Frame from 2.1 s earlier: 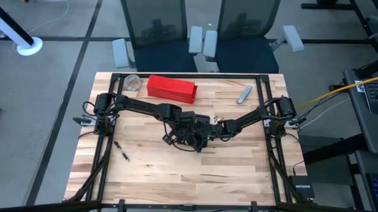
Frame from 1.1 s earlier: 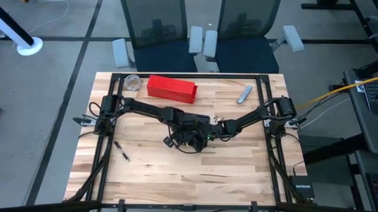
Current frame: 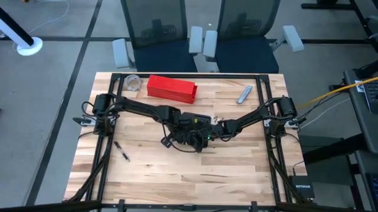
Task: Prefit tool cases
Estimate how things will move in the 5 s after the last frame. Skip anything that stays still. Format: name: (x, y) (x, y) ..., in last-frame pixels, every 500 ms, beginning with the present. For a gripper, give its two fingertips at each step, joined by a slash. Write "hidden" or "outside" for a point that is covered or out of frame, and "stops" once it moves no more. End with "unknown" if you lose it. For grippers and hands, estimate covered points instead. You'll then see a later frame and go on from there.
robot's left gripper: (181, 138)/(181, 138) (183, 137)/(180, 140) (184, 138)/(184, 139) (189, 133)/(189, 133) (186, 126)/(186, 126) (177, 122)/(177, 122) (172, 138)/(172, 138) (182, 142)/(182, 142) (182, 143)/(182, 143) (188, 142)/(188, 142) (188, 145)/(188, 145)
robot's right gripper: (192, 139)/(192, 139) (192, 139)/(192, 139) (193, 139)/(193, 139) (193, 139)/(193, 139) (193, 139)/(193, 139) (194, 141)/(194, 141) (200, 141)/(200, 141) (200, 145)/(200, 144) (199, 144)/(197, 139) (198, 146)/(197, 143) (206, 144)/(205, 141)

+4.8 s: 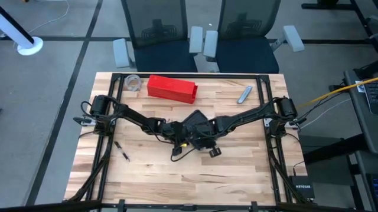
robot's left gripper: (188, 145)/(188, 145) (188, 145)/(188, 145) (188, 145)/(188, 145) (188, 144)/(188, 144) (188, 143)/(188, 143) (188, 143)/(188, 143) (189, 142)/(189, 142) (191, 140)/(191, 140) (192, 141)/(192, 141) (193, 138)/(193, 138) (192, 132)/(192, 132)
robot's right gripper: (204, 145)/(203, 143) (209, 138)/(208, 136) (209, 141)/(209, 139) (207, 141)/(206, 138) (206, 141)/(206, 139) (208, 142)/(207, 139) (207, 140)/(207, 140) (204, 140)/(204, 140) (209, 135)/(209, 135) (225, 123)/(225, 122) (218, 125)/(220, 119)

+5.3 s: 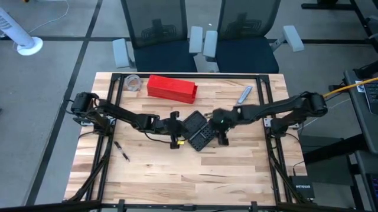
robot's left gripper: (188, 130)/(188, 130) (187, 134)/(187, 134) (189, 135)/(189, 135) (192, 137)/(192, 137) (197, 141)/(197, 141) (197, 141)/(197, 141) (196, 137)/(196, 137) (195, 131)/(195, 131) (183, 135)/(183, 135) (186, 140)/(186, 140) (188, 138)/(188, 138)
robot's right gripper: (210, 137)/(210, 130) (202, 140)/(201, 136) (203, 142)/(203, 138) (202, 141)/(202, 141) (202, 141)/(202, 141) (205, 127)/(205, 127) (223, 121)/(223, 121) (220, 126)/(222, 120) (200, 137)/(200, 132) stops

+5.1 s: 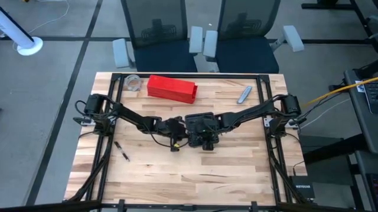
robot's right gripper: (199, 139)/(199, 135) (200, 137)/(200, 137) (199, 134)/(199, 134) (221, 121)/(221, 121) (216, 123)/(218, 116) (199, 135)/(199, 130) (197, 137)/(198, 131) (198, 137)/(198, 134) (196, 139)/(196, 136) (195, 135)/(195, 135) (221, 121)/(221, 121)

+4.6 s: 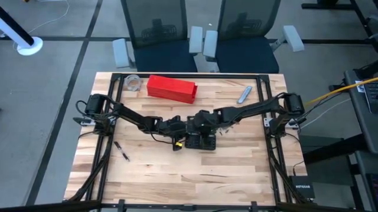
robot's right gripper: (197, 132)/(197, 132) (221, 121)/(221, 121) (217, 122)/(220, 116) (195, 136)/(195, 130) (198, 136)/(198, 132) (201, 142)/(201, 139) (201, 149)/(200, 146) stops

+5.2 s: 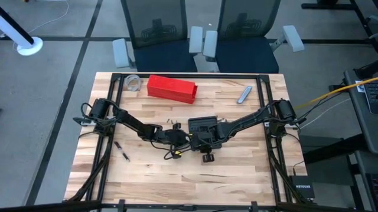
robot's left gripper: (190, 142)/(190, 142) (189, 140)/(189, 140) (189, 139)/(189, 139) (189, 136)/(189, 136) (189, 130)/(189, 130) (188, 129)/(188, 129) (185, 131)/(185, 131) (180, 132)/(180, 132) (179, 132)/(179, 132) (184, 131)/(184, 131) (183, 144)/(183, 144)
robot's right gripper: (199, 149)/(199, 146) (199, 146)/(199, 146) (205, 133)/(205, 133) (225, 119)/(225, 119) (226, 127)/(228, 122) (222, 131)/(223, 130) (223, 132)/(223, 132) (221, 135)/(221, 135) (219, 134)/(219, 134) (218, 125)/(218, 125) (218, 124)/(218, 124)

